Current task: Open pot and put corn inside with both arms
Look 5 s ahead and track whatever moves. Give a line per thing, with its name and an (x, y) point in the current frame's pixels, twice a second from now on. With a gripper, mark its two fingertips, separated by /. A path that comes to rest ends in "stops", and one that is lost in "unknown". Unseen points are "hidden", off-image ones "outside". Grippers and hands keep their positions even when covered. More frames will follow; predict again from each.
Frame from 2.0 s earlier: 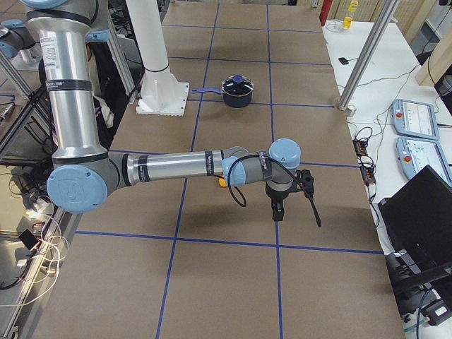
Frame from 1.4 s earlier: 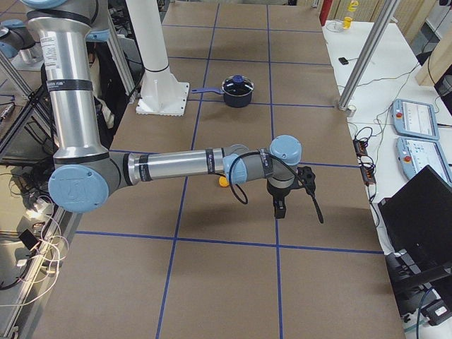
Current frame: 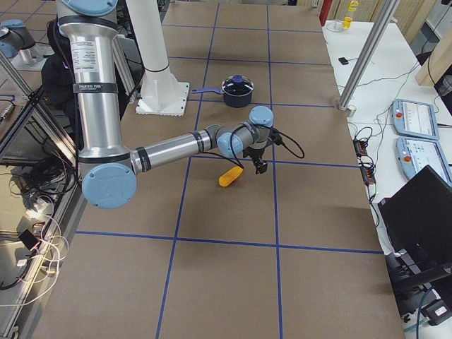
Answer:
yellow corn cob: (231, 176) (231, 176) (231, 176) (231, 176) (231, 176) (230, 176) (232, 173) (240, 164) (248, 152) (255, 140) (256, 137)
robot's left gripper: outside (247, 3)/(248, 4) (247, 10)/(250, 11) (248, 11)/(251, 14) (245, 20)/(249, 24) (245, 21)/(249, 25) (244, 25)/(247, 29) (242, 35)/(246, 40) (238, 52)/(242, 59) (239, 63)/(242, 71) (242, 71)/(245, 80)
robot's right gripper: (246, 158)/(258, 173) (237, 160)/(250, 173) (230, 167)/(243, 179) (228, 168)/(240, 178) (229, 169)/(237, 177) (229, 171)/(236, 176) (231, 171)/(236, 176) (245, 156)/(251, 161) (256, 137)/(261, 143) (257, 133)/(262, 139) (257, 132)/(263, 138)

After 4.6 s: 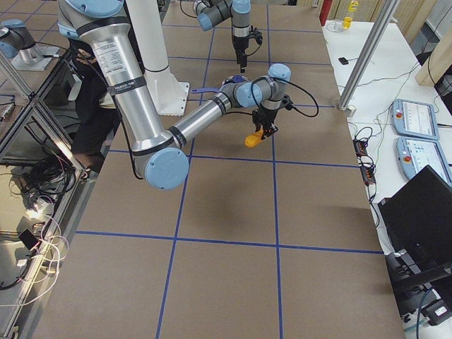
yellow corn cob: (256, 137) (256, 137) (256, 136) (256, 136) (256, 136) (257, 135) (256, 126) (252, 109) (246, 100) (241, 90) (238, 86)
glass lid with blue knob: (238, 85) (238, 85) (238, 85) (238, 85) (238, 85) (236, 81) (234, 71) (235, 57) (238, 52) (242, 46) (244, 44)
robot's left gripper: (239, 65)/(243, 73) (242, 72)/(245, 80) (239, 74)/(242, 83) (237, 77)/(239, 86) (237, 79)/(238, 86) (236, 77)/(238, 84) (231, 62)/(232, 68) (235, 52)/(234, 58) (241, 42)/(239, 48) (246, 39)/(244, 44) (245, 39)/(243, 44)
robot's right gripper: (257, 133)/(262, 139) (257, 132)/(263, 138) (257, 133)/(263, 138) (258, 133)/(263, 139) (257, 133)/(263, 138) (257, 132)/(263, 137) (260, 122)/(264, 128) (254, 105)/(258, 110) (246, 91)/(249, 97) (240, 85)/(242, 90) (238, 82)/(241, 87)

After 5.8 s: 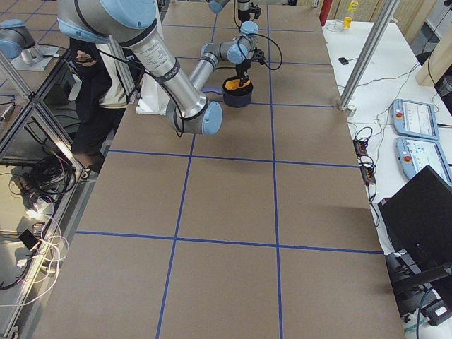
robot's left gripper: (246, 37)/(243, 41) (246, 37)/(243, 42) (246, 39)/(244, 44) (247, 41)/(245, 46) (248, 42)/(246, 47) (248, 43)/(246, 48) (248, 42)/(246, 48) (249, 36)/(246, 43) (256, 14)/(252, 20) outside outside
robot's right gripper: (239, 81)/(241, 86) (238, 79)/(243, 88) (240, 76)/(245, 87) (241, 75)/(246, 87) (241, 75)/(246, 87) (241, 77)/(247, 88) (244, 77)/(249, 89) (251, 74)/(256, 87) (265, 82)/(269, 97) (278, 107)/(284, 123) (283, 139)/(289, 159)

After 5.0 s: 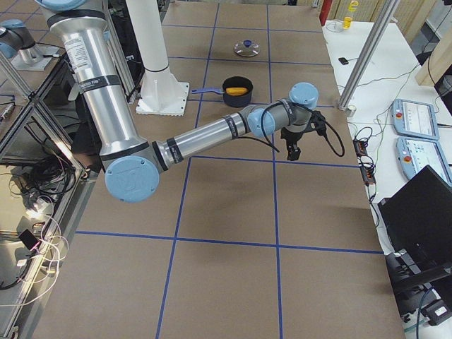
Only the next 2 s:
robot's right gripper: (283, 140)/(289, 160) (281, 188)/(287, 211) (273, 207)/(278, 231) (272, 211)/(276, 235) (269, 213)/(271, 238)

